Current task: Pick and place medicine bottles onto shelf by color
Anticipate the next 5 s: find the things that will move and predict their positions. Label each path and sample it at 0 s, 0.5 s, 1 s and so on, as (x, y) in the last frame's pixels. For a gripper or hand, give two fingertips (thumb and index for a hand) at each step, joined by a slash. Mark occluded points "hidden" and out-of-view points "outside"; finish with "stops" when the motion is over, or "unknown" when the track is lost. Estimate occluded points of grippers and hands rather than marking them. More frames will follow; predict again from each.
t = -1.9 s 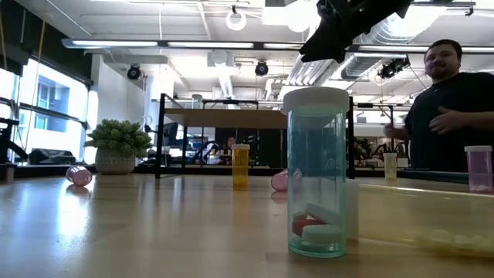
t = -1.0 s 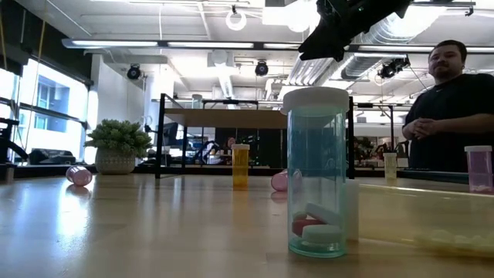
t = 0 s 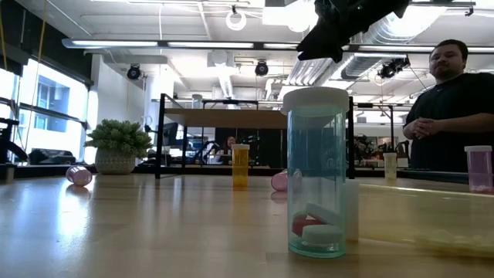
orange pill bottle: hidden (64, 88) (113, 88) (165, 72) (170, 69) (167, 70) (166, 71) (166, 72) (172, 70) (179, 63) (192, 59)
hand on the left: (422, 118)/(431, 127) (422, 119)/(431, 127) (422, 119)/(431, 127) (422, 119)/(431, 127) (423, 114)/(431, 120) (422, 108)/(429, 114) (419, 104)/(426, 108) (416, 99)/(423, 102) (416, 93)/(422, 96) (418, 86)/(424, 89) (422, 82)/(428, 86)
hand on the right: (423, 119)/(414, 125) (423, 119)/(414, 126) (423, 119)/(415, 126) (423, 119)/(415, 126) (422, 115)/(413, 121) (421, 109)/(412, 115) (419, 103)/(410, 109) (417, 97)/(409, 103) (417, 91)/(408, 98) (419, 84)/(411, 91) (424, 80)/(418, 86)
robot's left gripper: outside (30, 139)/(16, 133) (128, 113)/(124, 109) (179, 92)/(177, 88) (181, 83)/(179, 77) (170, 93)/(168, 88) (159, 95)/(156, 89) (161, 96)/(158, 91) (179, 90)/(178, 85) (186, 81)/(185, 76) (201, 72)/(200, 67)
robot's right gripper: (296, 50)/(297, 58) (291, 51)/(290, 60) (281, 48)/(279, 56) (266, 28)/(264, 39) outside/(238, 11) (223, 5)/(221, 21) (200, 21)/(200, 37) (189, 23)/(190, 39) (184, 24)/(186, 40) stops

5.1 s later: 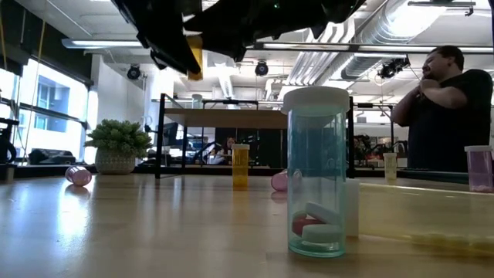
orange pill bottle: (194, 58) (197, 68) (197, 69) (198, 69) (199, 69) (204, 70) (221, 67) (235, 63) (242, 60) (238, 78) (235, 91)
robot's left gripper: (199, 80)/(198, 76) (201, 88)/(200, 84) (201, 88)/(200, 84) (202, 86)/(202, 83) (202, 87)/(201, 82) (202, 88)/(202, 80) (198, 76)/(198, 68) (185, 43)/(183, 31) (176, 22)/(173, 10) stops
robot's right gripper: (186, 28)/(188, 43) (191, 41)/(193, 56) (193, 46)/(194, 58) (193, 49)/(194, 56) (194, 50)/(194, 57) (201, 54)/(202, 60) (224, 52)/(225, 57) (230, 47)/(232, 51) (241, 46)/(244, 49) (235, 64)/(238, 67) (230, 88)/(233, 90)

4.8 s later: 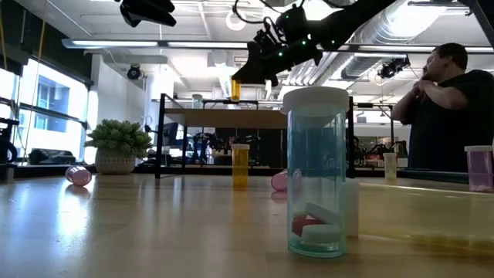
orange pill bottle: (235, 89) (235, 95) (234, 102) stops
hand on the left: (419, 82)/(425, 89) (411, 88)/(417, 92) (402, 95)/(410, 96) (408, 98)/(416, 100) (423, 100)/(431, 103) (439, 102)/(446, 107) (444, 102)/(451, 108) (447, 100)/(454, 107) (453, 100)/(460, 106) (455, 100)/(465, 105) (438, 109)/(446, 113)
hand on the right: (422, 80)/(415, 86) (427, 83)/(419, 88) (431, 85)/(423, 90) (436, 89)/(427, 94) (441, 95)/(430, 99) (445, 100)/(434, 105) (449, 100)/(438, 104) (452, 99)/(442, 103) (458, 98)/(448, 102) (461, 99)/(451, 104) (447, 102)/(436, 109)
robot's left gripper: (175, 23)/(174, 12) (175, 23)/(174, 12) (175, 23)/(174, 12) (175, 23)/(174, 12) (175, 23)/(174, 12) (170, 30)/(168, 19) (162, 42)/(162, 30) (142, 76)/(146, 65) (125, 85)/(128, 73) (124, 96)/(128, 87) (128, 97)/(132, 89)
robot's right gripper: (232, 79)/(235, 81) (229, 94)/(232, 97) (229, 96)/(232, 98) (228, 95)/(233, 98) (231, 84)/(236, 88) (243, 67)/(247, 72) (246, 54)/(248, 60) (249, 49)/(249, 57) (265, 60)/(264, 68) (326, 84)/(318, 92) (379, 120)/(369, 127)

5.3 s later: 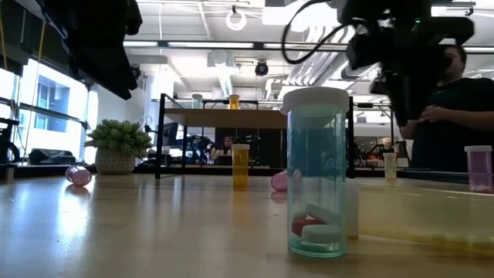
pink pill bottle: (479, 170) (479, 170) (479, 170) (479, 170) (479, 170) (479, 170) (479, 170) (479, 170) (479, 169) (477, 165) (428, 123)
hand on the left: (421, 117)/(426, 120) (415, 115)/(422, 120) (416, 115)/(423, 120) (414, 115)/(421, 120) (411, 116)/(418, 120) (375, 117)/(367, 120) (386, 123)/(378, 126) (389, 127)/(383, 130) (375, 127)/(369, 131) stops
hand on the right: (432, 106)/(422, 113) (418, 114)/(408, 120) (419, 114)/(409, 119) (417, 114)/(407, 119) (415, 115)/(406, 119) (426, 106)/(421, 110) (395, 107)/(388, 112) (385, 109)/(374, 117) (412, 110)/(397, 117) (419, 110)/(404, 117) (414, 112)/(403, 118)
robot's right gripper: (415, 121)/(406, 127) (435, 92)/(429, 101) (464, 94)/(455, 103) (474, 109)/(457, 116) (478, 119)/(461, 127) (485, 140)/(468, 145) (488, 147)/(470, 152) (486, 154)/(468, 156) (482, 155)/(471, 155) (481, 154)/(472, 155) (427, 106)/(423, 110)

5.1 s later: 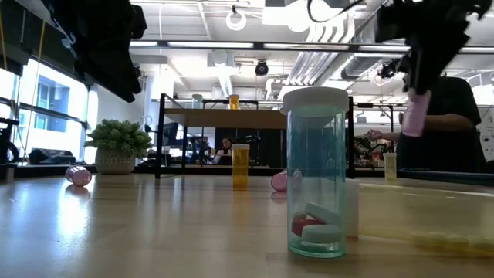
pink pill bottle: (416, 113) (358, 78) (317, 73) (294, 82) (282, 93) (277, 96) (277, 98) (279, 103) stops
hand on the left: (373, 130)/(367, 134) (370, 130)/(362, 135) (363, 129)/(355, 134) (363, 129)/(354, 134) (362, 127)/(355, 130) (361, 126)/(354, 129) (361, 125)/(354, 129) stops
hand on the right: (413, 113)/(403, 118) (432, 106)/(413, 114) (456, 105)/(434, 114) (459, 104)/(436, 113) (456, 97)/(432, 100) (465, 94)/(441, 96) (468, 94)/(446, 96) (466, 92)/(443, 95) stops
robot's left gripper: (133, 101)/(139, 94) (138, 106)/(143, 100) (142, 109)/(148, 105) stops
robot's right gripper: (415, 95)/(412, 100) (356, 61)/(355, 66) (318, 62)/(318, 64) (292, 72)/(292, 73) (282, 85)/(282, 85) (278, 86)/(277, 86) (279, 89)/(278, 89) (280, 94)/(279, 95) stops

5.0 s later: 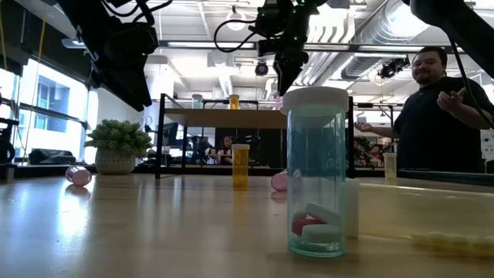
hand on the left: (359, 122)/(354, 125) (359, 123)/(354, 126) (360, 124)/(354, 127) (360, 123)/(354, 127) (364, 121)/(358, 125) (374, 132)/(367, 139) (375, 152)/(369, 160) (382, 144)/(382, 150) (411, 124)/(419, 130) (423, 117)/(433, 121) outside
hand on the right: (464, 89)/(441, 93) (463, 89)/(440, 95) (460, 89)/(438, 95) (446, 86)/(432, 92) (429, 76)/(422, 80) (451, 108)/(447, 112) (482, 167)/(488, 175) outside (406, 129)/(398, 137) outside outside
robot's left gripper: (142, 110)/(149, 106) (142, 110)/(149, 106) (142, 110)/(149, 106) (142, 110)/(149, 106) (142, 110)/(149, 106) (142, 110)/(149, 106) (142, 110)/(149, 106) (142, 110)/(149, 106) (142, 110)/(149, 106) (142, 110)/(148, 106) (135, 109)/(139, 102)
robot's right gripper: (282, 95)/(280, 95) (283, 95)/(281, 95) (283, 95)/(281, 95) (282, 95)/(280, 95) (280, 95)/(278, 94) (280, 95)/(278, 94) (279, 94)/(277, 94) (279, 94)/(277, 94) (278, 92)/(276, 92) (277, 64)/(275, 67) (290, 45)/(286, 55)

